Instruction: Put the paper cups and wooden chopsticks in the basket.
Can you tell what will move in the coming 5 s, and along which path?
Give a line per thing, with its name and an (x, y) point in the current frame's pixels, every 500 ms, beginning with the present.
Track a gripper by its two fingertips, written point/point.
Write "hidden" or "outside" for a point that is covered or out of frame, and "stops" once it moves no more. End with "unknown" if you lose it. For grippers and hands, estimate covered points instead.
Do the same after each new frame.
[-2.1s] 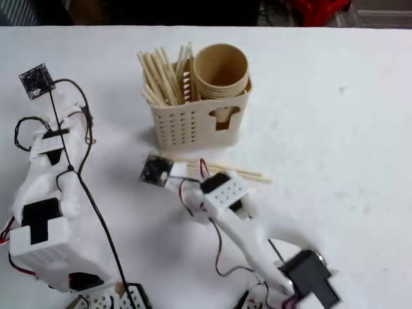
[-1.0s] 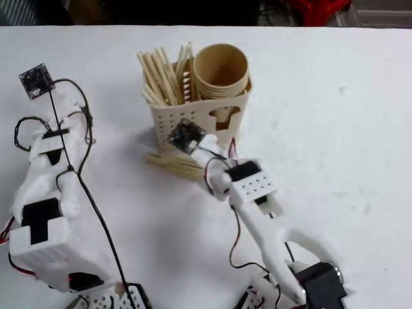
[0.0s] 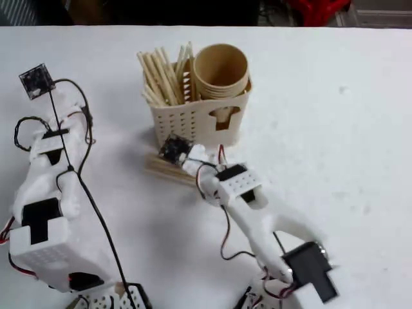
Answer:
wooden chopstick: (200, 183) (196, 191) (196, 191) hidden hidden (156, 66) (163, 43) (177, 82) (176, 90) stops
right gripper: (205, 187)/(211, 178) (201, 194)/(208, 184) (196, 196)/(200, 189) (192, 189)/(195, 184) (182, 165)/(186, 161) (156, 76)/(164, 73) (152, 35)/(161, 31) (174, 87)/(187, 81) (204, 158)/(217, 150) (229, 176)/(241, 170) (238, 179)/(251, 174)

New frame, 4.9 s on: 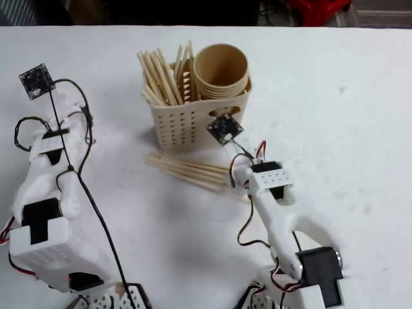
wooden chopstick: (206, 165) (206, 165) (206, 167) (200, 173) (194, 179) (193, 180) (193, 180) (193, 180) (193, 178) (194, 179) (198, 173)
wooden chopstick: (215, 169) (215, 169) (213, 171) (205, 177) (199, 182) (198, 183) (198, 183) (198, 183) (198, 183) (196, 184) (195, 185)
wooden chopstick: (202, 172) (202, 172) (202, 173) (202, 180) (202, 187) (202, 188) (202, 188) (202, 188) (202, 188) (203, 191) (205, 194)
wooden chopstick: (201, 176) (201, 176) (201, 176) (199, 181) (197, 187) (196, 188) (196, 188) (196, 188) (196, 188) (196, 190) (196, 192)
wooden chopstick: (216, 188) (216, 188) (216, 188) (217, 192) (215, 198) (214, 199) (214, 199) (214, 199) (214, 199) (213, 200) (212, 202)
right gripper: (236, 180)/(249, 175) (246, 175)/(259, 171) (245, 176)/(258, 172) (233, 187)/(245, 181) (224, 197)/(235, 188) (195, 190)/(204, 178) (197, 191)/(205, 179) (198, 186)/(207, 175) (200, 187)/(208, 177) (200, 186)/(204, 180) (194, 176)/(198, 171)

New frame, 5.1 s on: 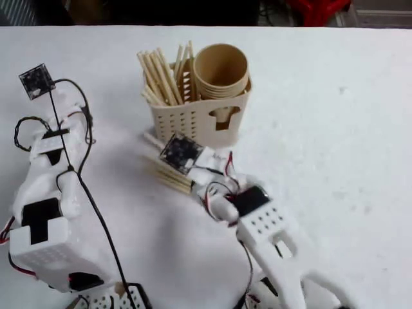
wooden chopstick: (198, 171) (178, 89) hidden hidden hidden hidden (176, 93) stops
right gripper: (193, 173)/(197, 169) (167, 76)/(173, 71) (149, 29)/(160, 24) (143, 26)/(158, 21) (143, 39)/(161, 32) (169, 113)/(183, 103) (191, 176)/(200, 164) (193, 191)/(200, 180) (194, 191)/(199, 183) (195, 192)/(202, 182) (197, 191)/(204, 181)

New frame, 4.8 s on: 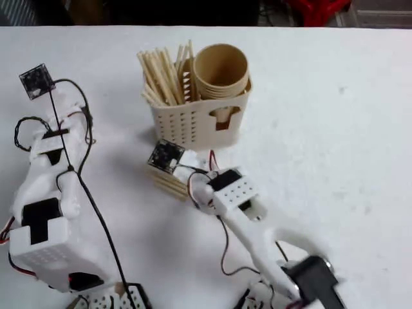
wooden chopstick: (197, 188) (198, 186) (201, 186) (201, 186) (200, 187) (200, 186) (195, 154) (163, 68) (167, 79) (171, 90) (173, 94)
wooden chopstick: (206, 196) (206, 196) (206, 196) (206, 196) (204, 201) (203, 204) stops
right gripper: (196, 192)/(204, 182) (198, 189)/(203, 181) (196, 189)/(203, 180) (202, 191)/(209, 181) (199, 194)/(205, 185) (197, 187)/(200, 182) (180, 146)/(185, 141) (153, 66)/(160, 61) (162, 118)/(169, 109) (170, 169)/(179, 157) (181, 198)/(189, 184)

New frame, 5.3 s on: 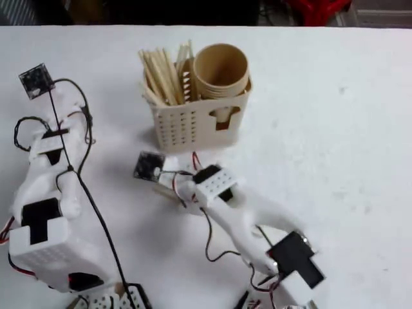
wooden chopstick: (203, 205) (207, 198) (209, 196) (209, 196) (209, 194) (205, 176) (185, 99) hidden hidden (174, 95) (174, 95)
wooden chopstick: (196, 203) (198, 196) stops
right gripper: (189, 205)/(196, 192) (192, 193)/(198, 184) (197, 185)/(205, 174) (197, 193)/(205, 182) (199, 192)/(204, 186) (191, 168)/(195, 164) (167, 78)/(175, 74) (143, 20)/(157, 15) (136, 32)/(154, 24) (177, 144)/(190, 133) (190, 201)/(198, 187)

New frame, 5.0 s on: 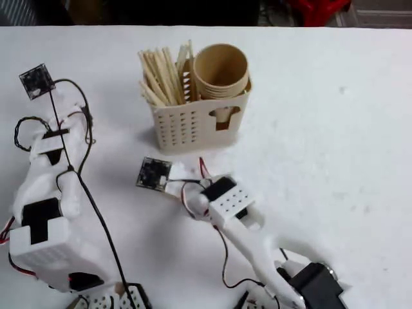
wooden chopstick: (200, 194) (200, 193) (200, 192) (200, 166) hidden hidden hidden (171, 97) stops
right gripper: (190, 201)/(198, 187) (193, 197)/(199, 188) (196, 193)/(200, 189) (188, 162)/(192, 157) (168, 109)/(178, 103) (147, 56)/(163, 49) (137, 31)/(155, 23) (162, 121)/(175, 109) (175, 209)/(182, 193) (183, 213)/(190, 198) (187, 205)/(194, 192)

